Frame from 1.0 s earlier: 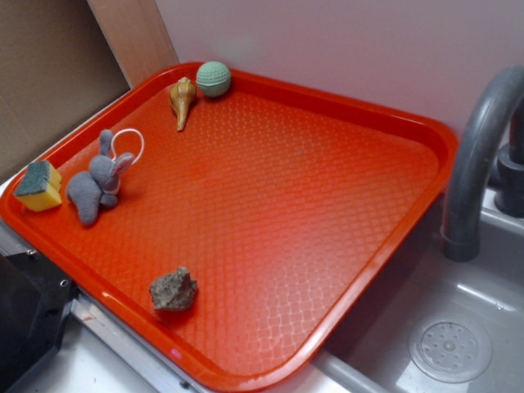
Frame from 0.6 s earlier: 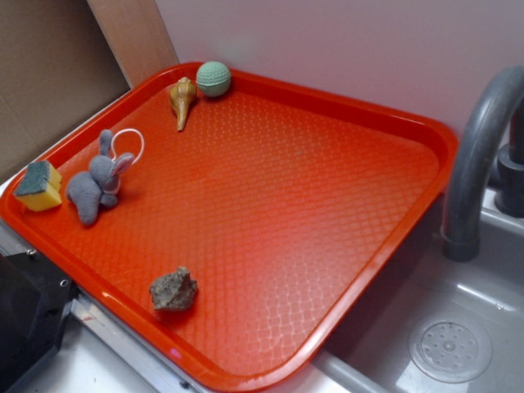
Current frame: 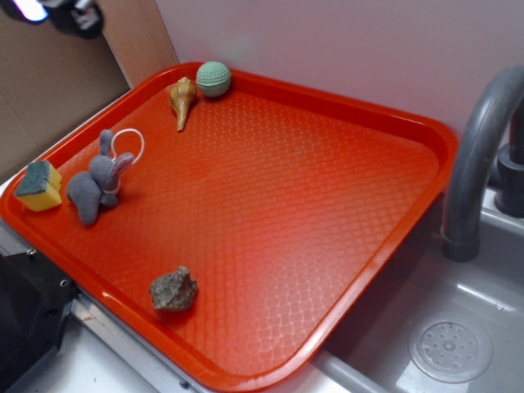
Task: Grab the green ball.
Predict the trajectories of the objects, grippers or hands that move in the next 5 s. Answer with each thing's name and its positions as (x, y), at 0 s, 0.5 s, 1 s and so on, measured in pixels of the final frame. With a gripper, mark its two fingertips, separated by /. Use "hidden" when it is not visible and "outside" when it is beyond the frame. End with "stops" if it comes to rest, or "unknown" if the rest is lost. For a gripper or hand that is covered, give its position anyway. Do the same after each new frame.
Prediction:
green dimpled ball: (214, 79) (214, 79) (214, 79) (214, 79) (214, 79) (214, 79) (214, 79) (214, 79) (213, 77) (203, 70) (185, 62)
tan spiral seashell: (183, 100) (183, 100) (183, 100) (183, 100) (183, 100) (183, 100) (183, 100) (183, 100) (183, 100) (179, 103) (173, 109)
robot's right gripper: (54, 22)/(96, 33) (104, 38)/(146, 55) (104, 38)/(146, 55) (127, 45)/(163, 69) (147, 61)/(176, 85) (168, 61)/(196, 87) (190, 57)/(218, 84) (208, 62)/(237, 90) (212, 62)/(243, 91) (214, 62)/(239, 84) (216, 67)/(235, 84)

